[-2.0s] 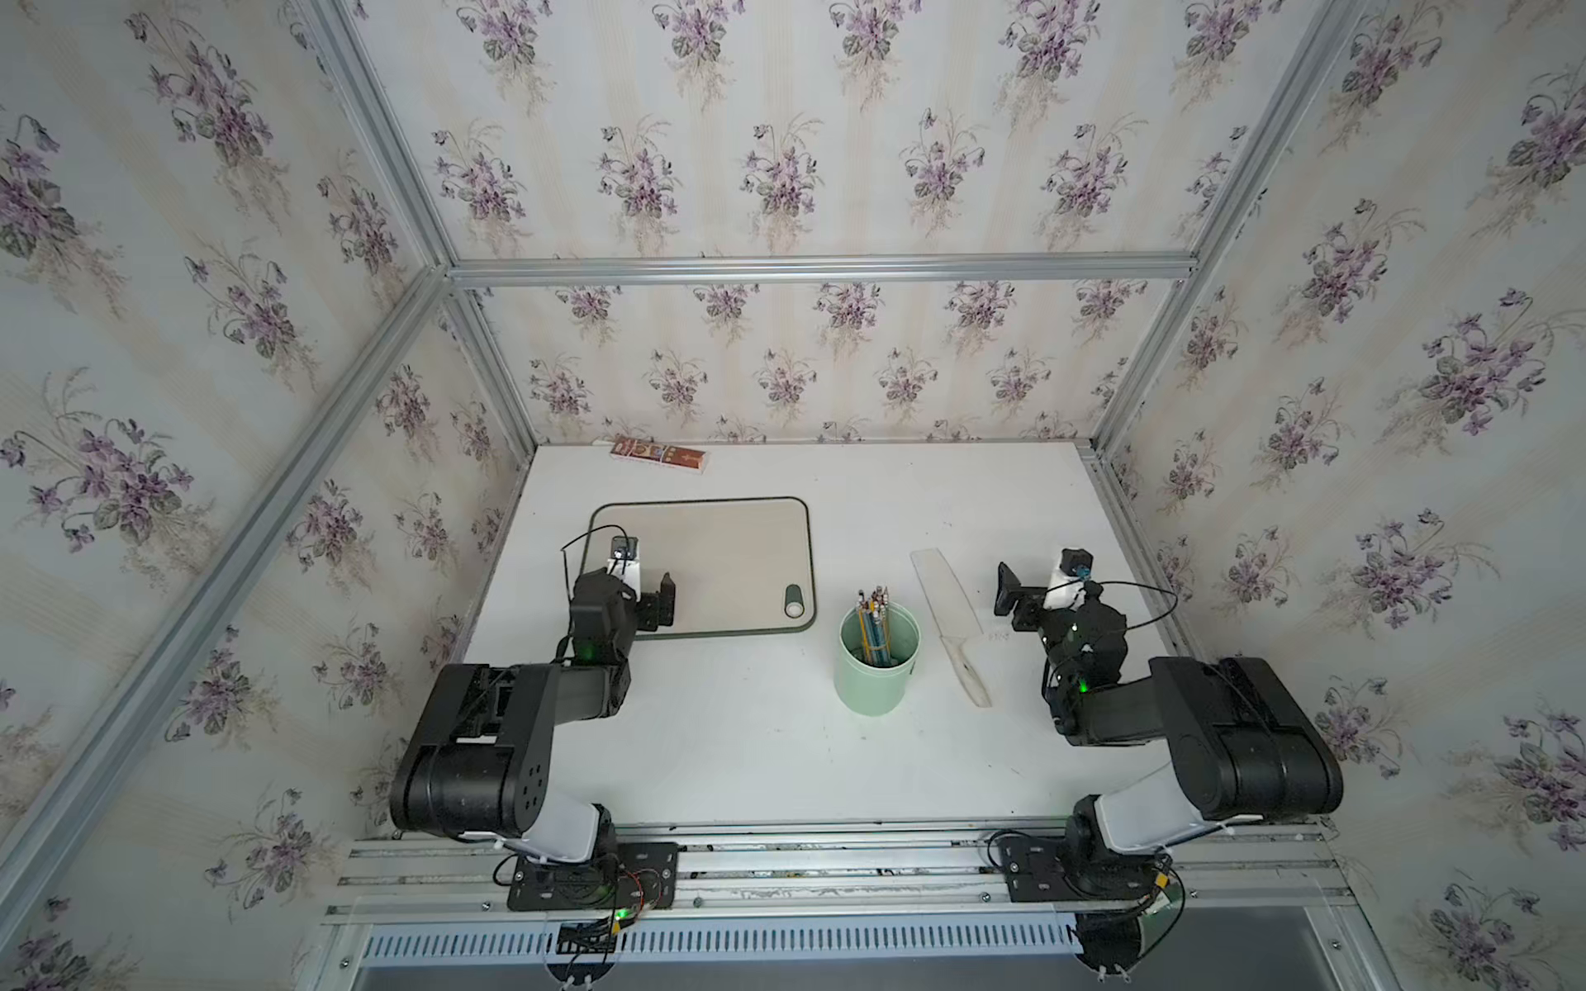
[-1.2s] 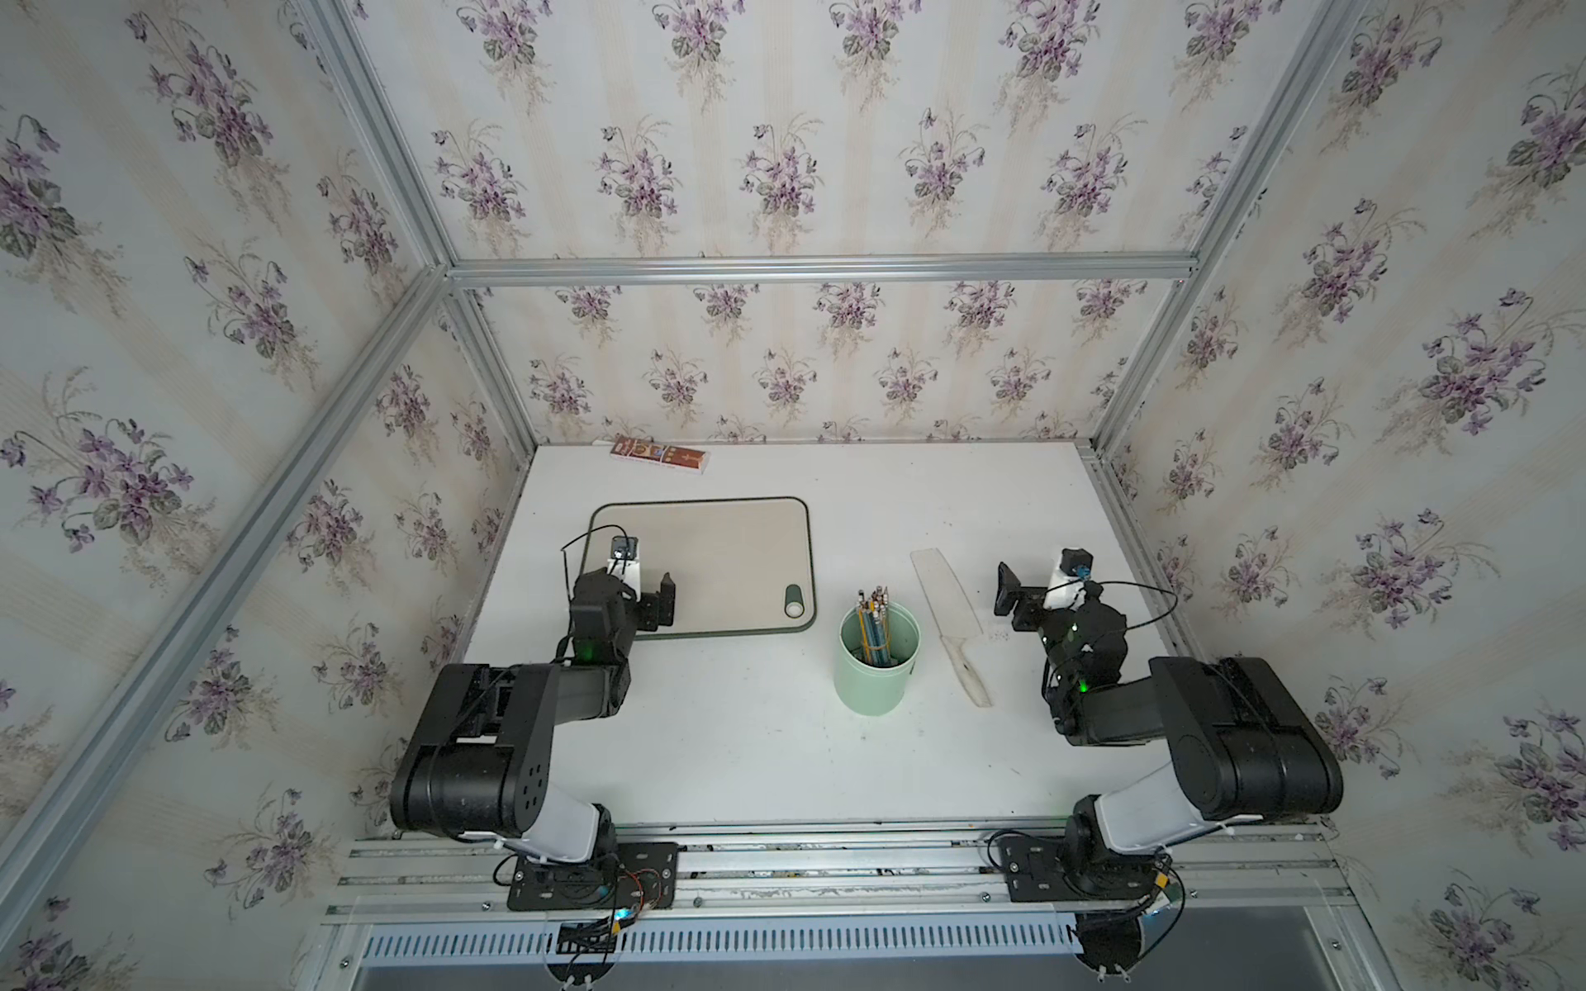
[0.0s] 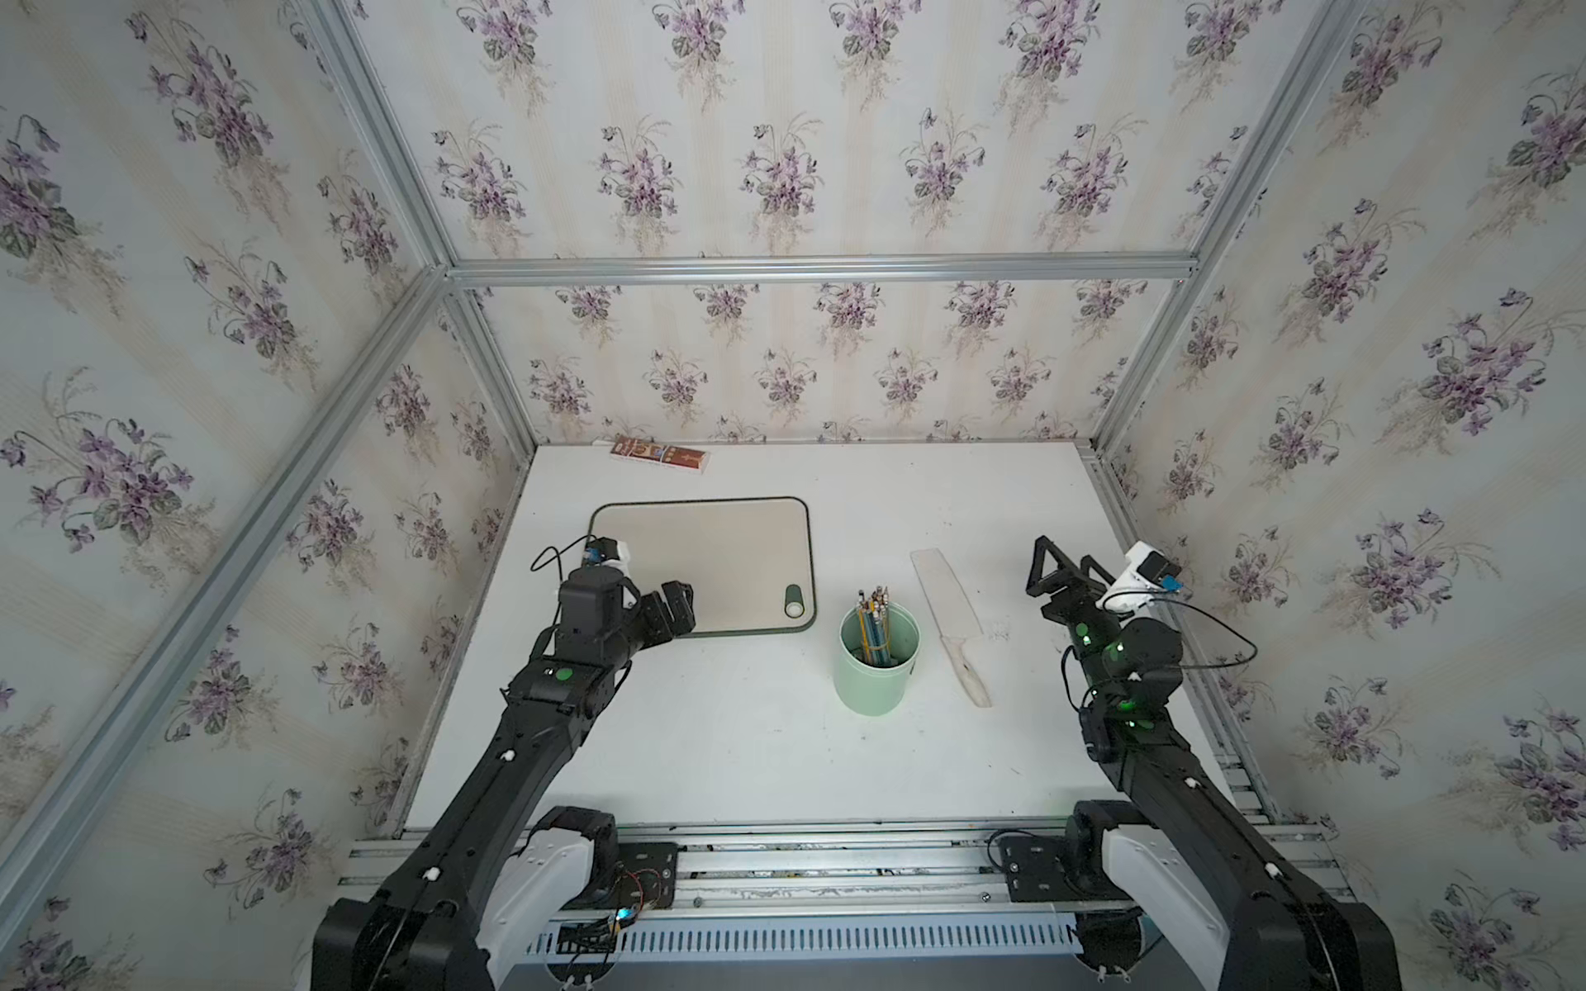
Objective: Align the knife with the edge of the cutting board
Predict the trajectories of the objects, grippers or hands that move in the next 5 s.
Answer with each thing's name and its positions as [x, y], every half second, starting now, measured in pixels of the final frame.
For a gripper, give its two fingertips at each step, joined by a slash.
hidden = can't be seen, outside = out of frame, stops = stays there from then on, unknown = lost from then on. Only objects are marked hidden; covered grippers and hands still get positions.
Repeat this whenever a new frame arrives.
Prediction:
green cup with pencils: [872, 659] [872, 659] [872, 659] [872, 659] [872, 659] [872, 577] [870, 510] stops
robot's left gripper: [632, 606]/[688, 589] [650, 664]/[705, 647] [641, 670]/[698, 652] [629, 677]/[688, 659] stops
robot's right gripper: [1043, 539]/[1085, 558] [968, 613]/[993, 609] [911, 690]/[915, 658] [854, 760]/[860, 727] [842, 733]/[864, 708] [835, 626]/[862, 616] [837, 551]/[864, 548] [805, 623]/[821, 617] [770, 624]/[789, 615] [770, 624]/[792, 615] [770, 613]/[795, 603]

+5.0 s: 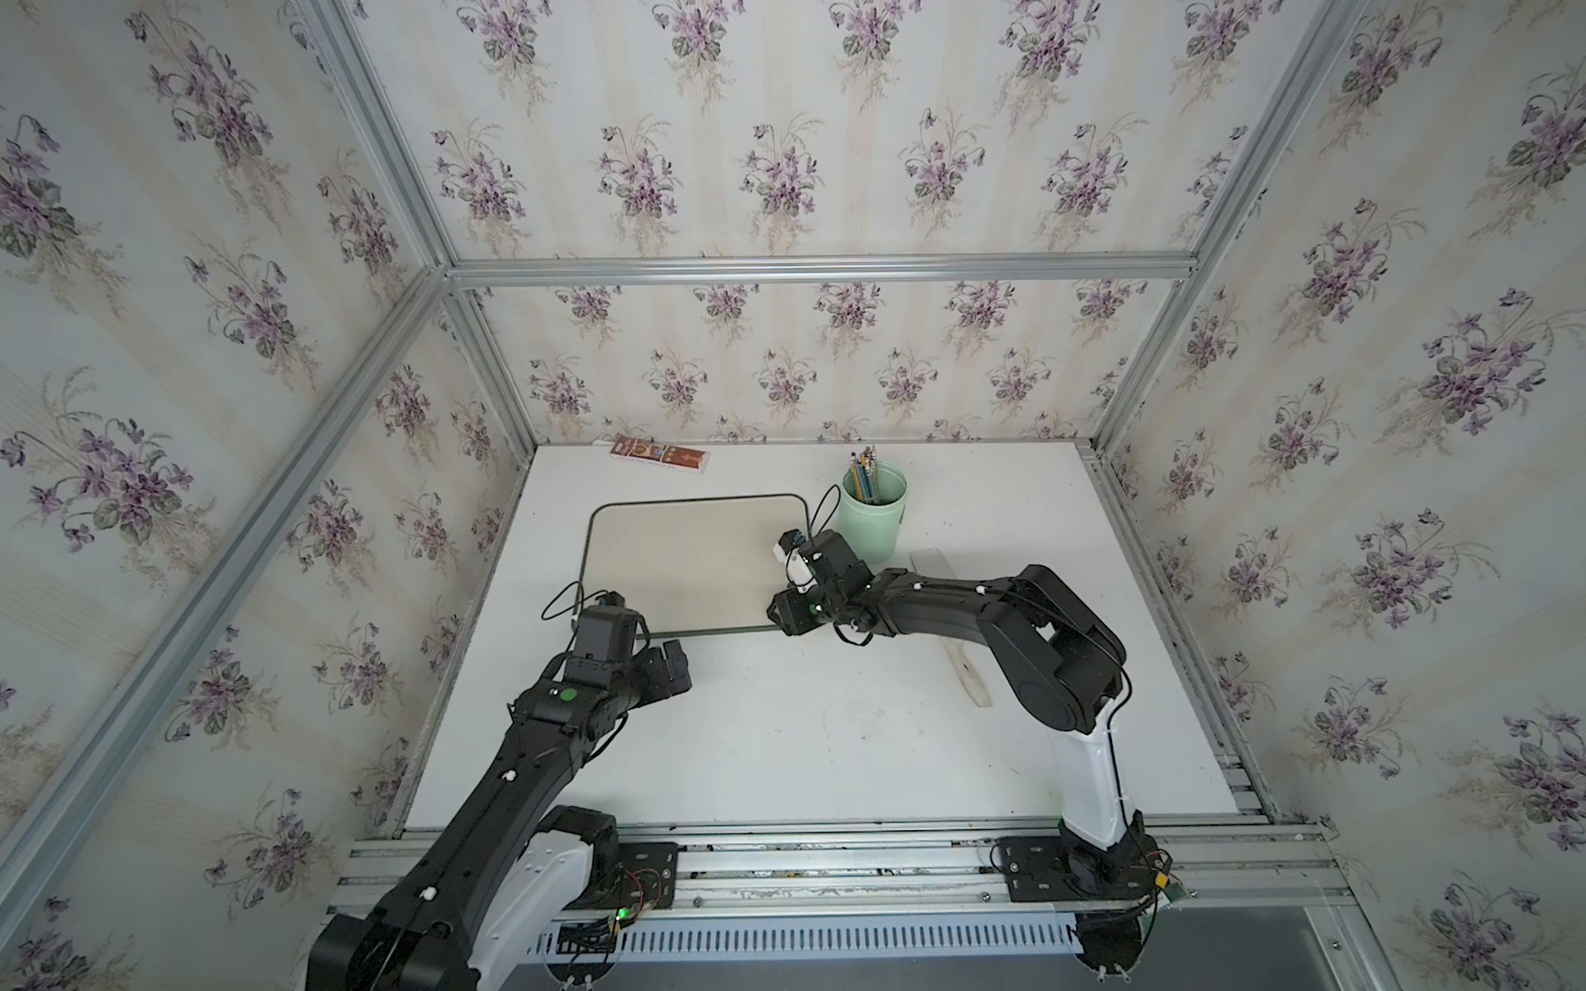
beige cutting board: [699, 562] [705, 586] [713, 633] [714, 639] [716, 642] [733, 636] [722, 628] [708, 627] stops
robot's left gripper: [624, 679]/[684, 660] [624, 688]/[683, 665] [632, 697]/[689, 670] [637, 705]/[693, 678] [643, 698]/[698, 670] [652, 638]/[706, 618] [662, 578]/[715, 568] [709, 580]/[759, 569] [608, 670]/[670, 642] [587, 746]/[647, 705] [622, 741]/[679, 706]
robot's right gripper: [770, 613]/[794, 603] [764, 659]/[788, 647] [742, 713]/[767, 696] [785, 602]/[819, 592] [801, 618]/[833, 607] [797, 679]/[828, 665] [757, 699]/[789, 684] [754, 712]/[784, 694] [805, 603]/[843, 598] [803, 580]/[842, 573] [804, 605]/[838, 599]

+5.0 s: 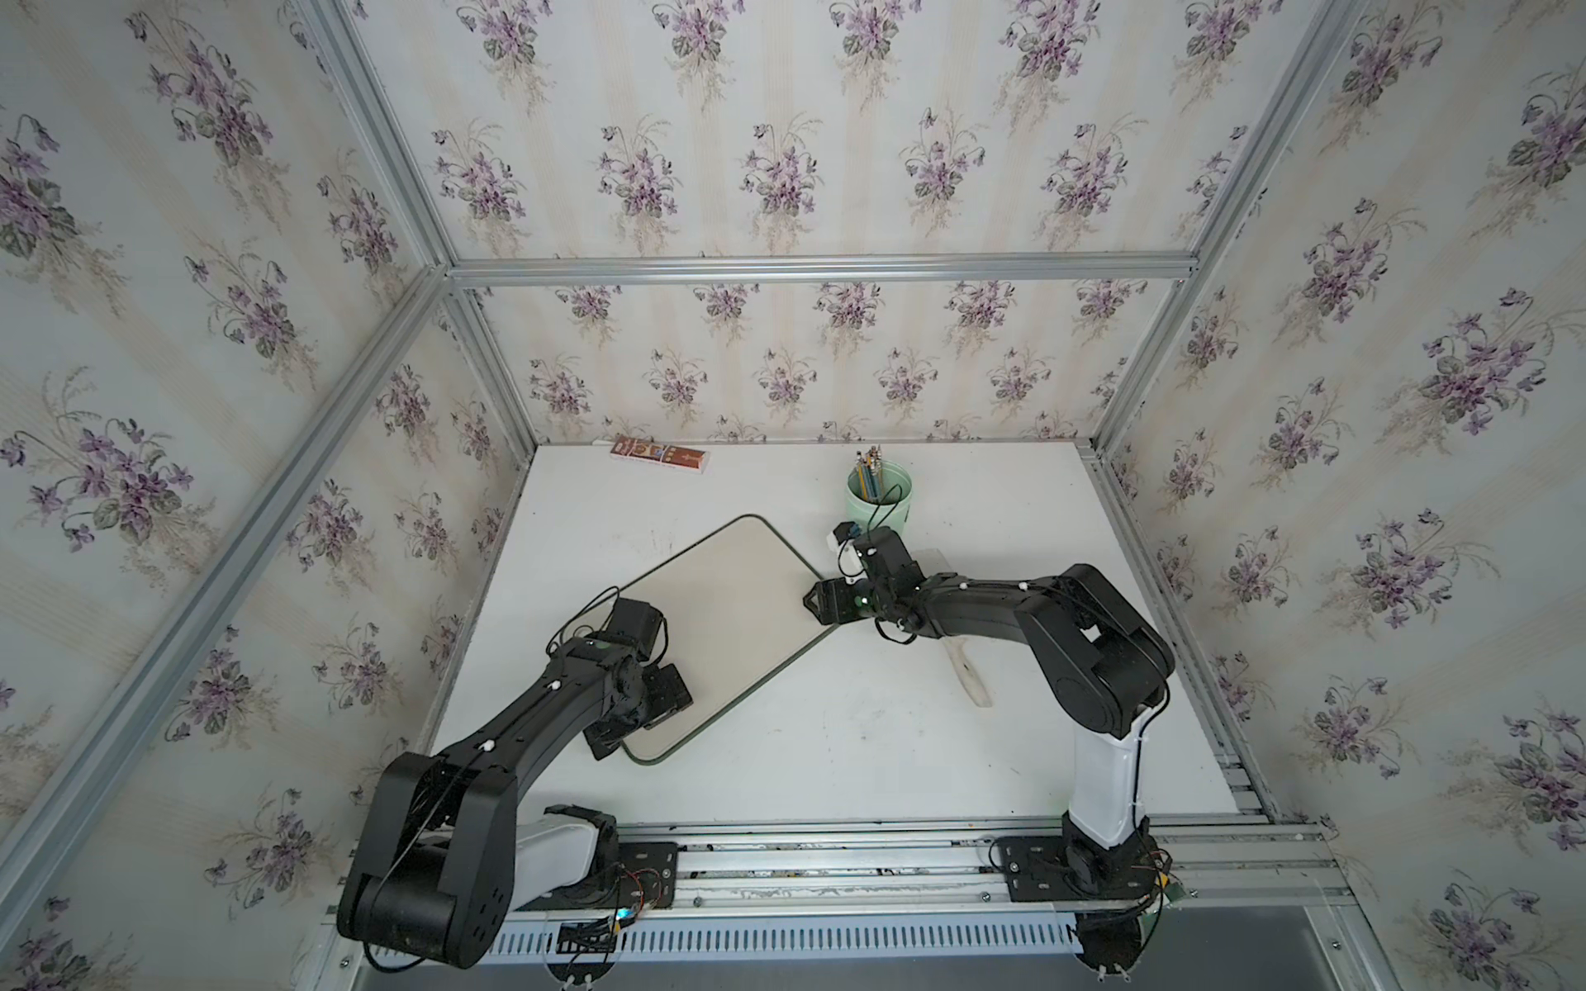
beige cutting board: [701, 632] [756, 621] [778, 619] [787, 606] [807, 585] [806, 587] [797, 593] stops
green cup with pencils: [875, 510] [890, 506] [907, 503] [922, 501] [952, 496] stops
robot's left gripper: [622, 741]/[679, 706] [659, 713]/[718, 692] [680, 697]/[740, 687] [676, 672]/[735, 665] [689, 606]/[743, 603] [685, 620]/[738, 615] [683, 635]/[736, 628] [678, 641]/[732, 629] [674, 627]/[728, 612] stops
robot's right gripper: [804, 605]/[838, 599] [854, 624]/[892, 622] [881, 634]/[921, 634] [880, 640]/[920, 640] [883, 646]/[924, 645] [882, 644]/[924, 643] [884, 641]/[926, 640] [882, 645]/[928, 644] [883, 628]/[927, 625] [889, 631]/[935, 630] [872, 630]/[915, 629]

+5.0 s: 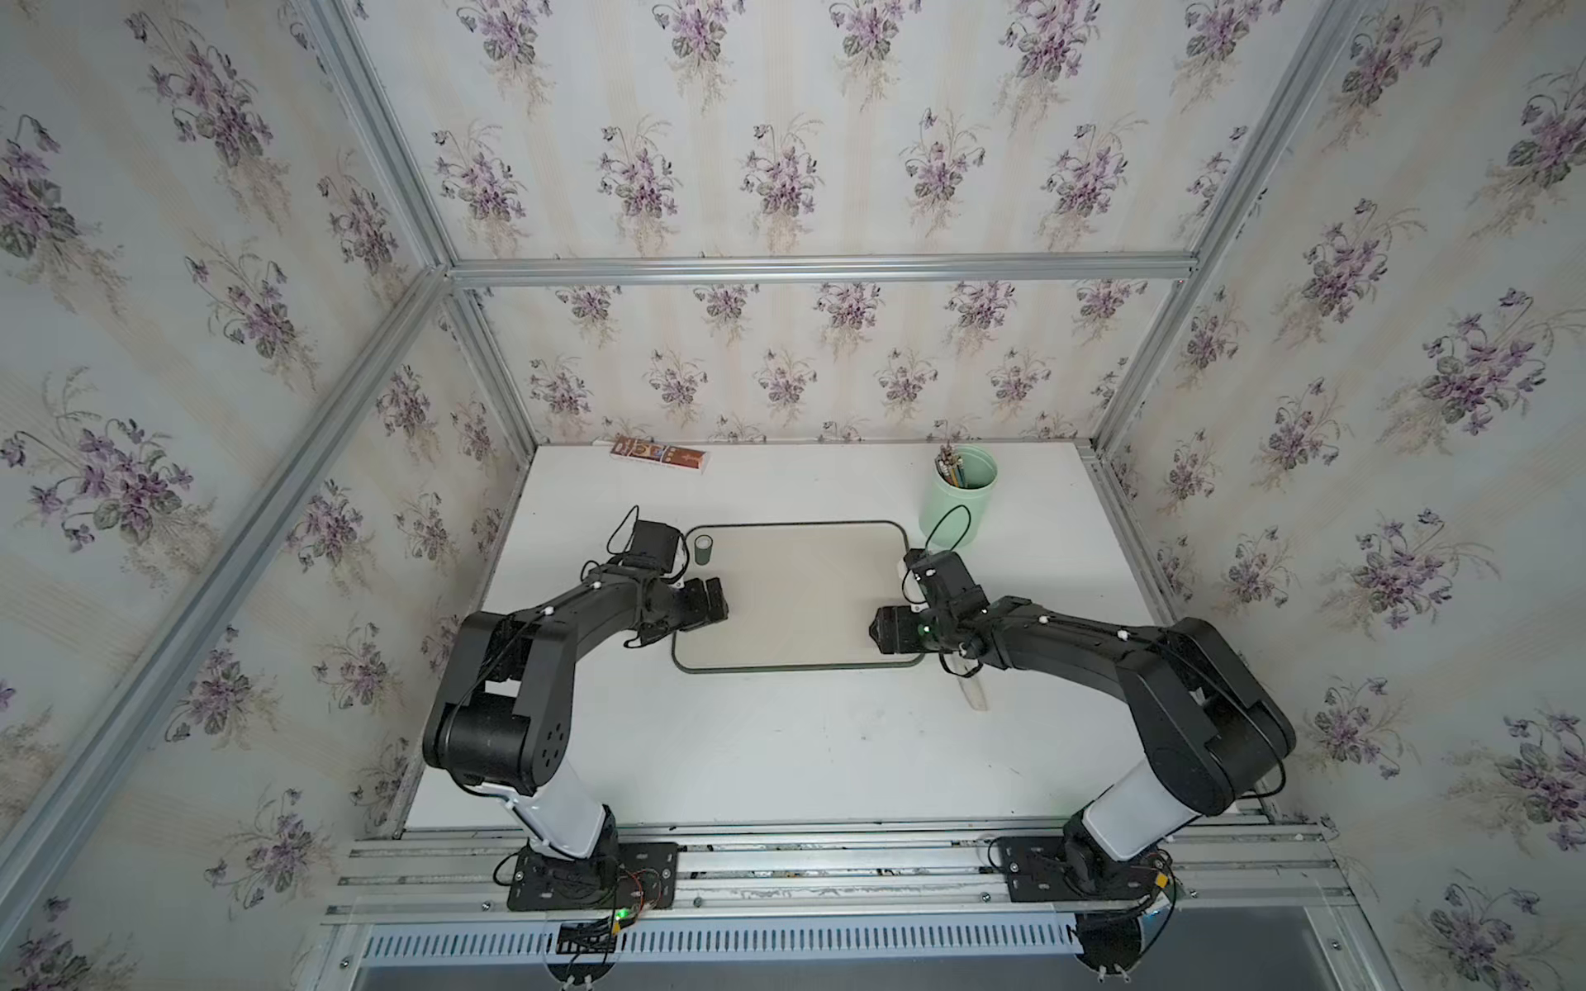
cream kitchen knife: [957, 624] [957, 624] [957, 624] [957, 624] [957, 624] [957, 624] [958, 626] [951, 632] [911, 640] [904, 646] [899, 644]
robot's left gripper: [674, 628]/[726, 611] [679, 619]/[729, 603] [661, 625]/[716, 607] [656, 665]/[711, 647] [663, 686]/[719, 672] stops
robot's right gripper: [872, 631]/[914, 630] [893, 618]/[938, 618] [930, 643]/[973, 646] [938, 670]/[974, 672] [944, 666]/[974, 667] [950, 665]/[967, 666] [949, 661]/[962, 662] [943, 665]/[955, 667] [900, 674]/[913, 675] [892, 683]/[905, 683] [887, 680]/[900, 680]

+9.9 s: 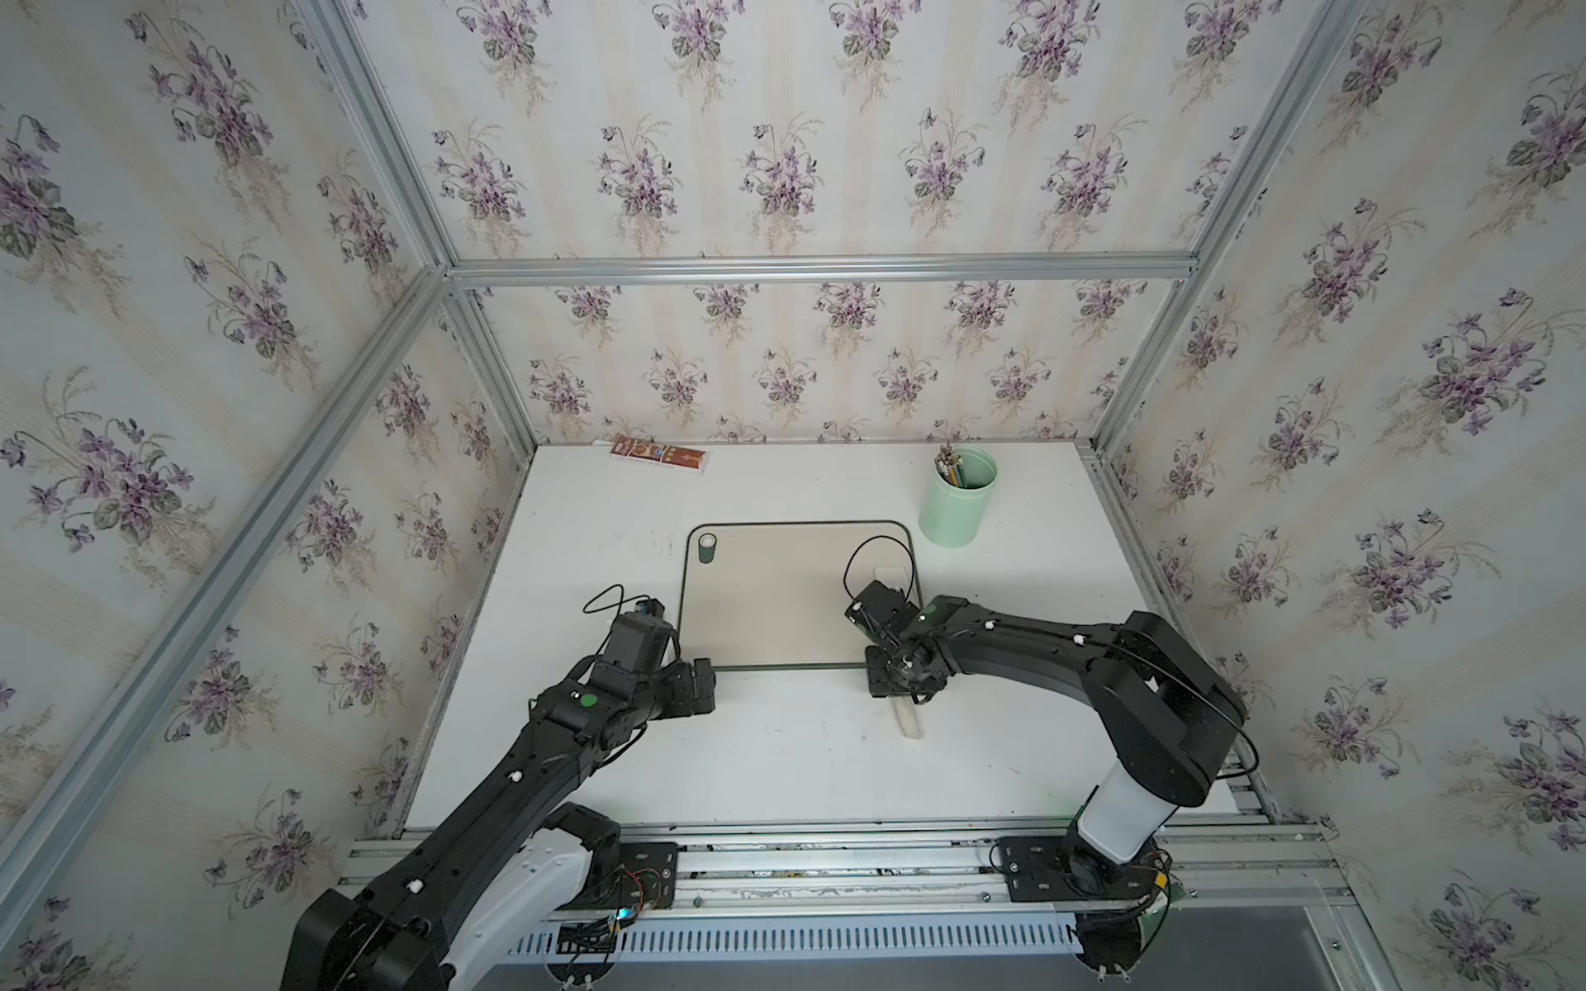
robot's right gripper: [879, 681]/[907, 680] [886, 682]/[905, 681] [888, 681]/[905, 681] [889, 683]/[904, 683] [886, 683]/[906, 683] [885, 683]/[906, 684] [887, 683]/[906, 684] [887, 683]/[906, 684] [883, 682]/[910, 683] [885, 640]/[930, 643] [965, 608]/[1011, 619]

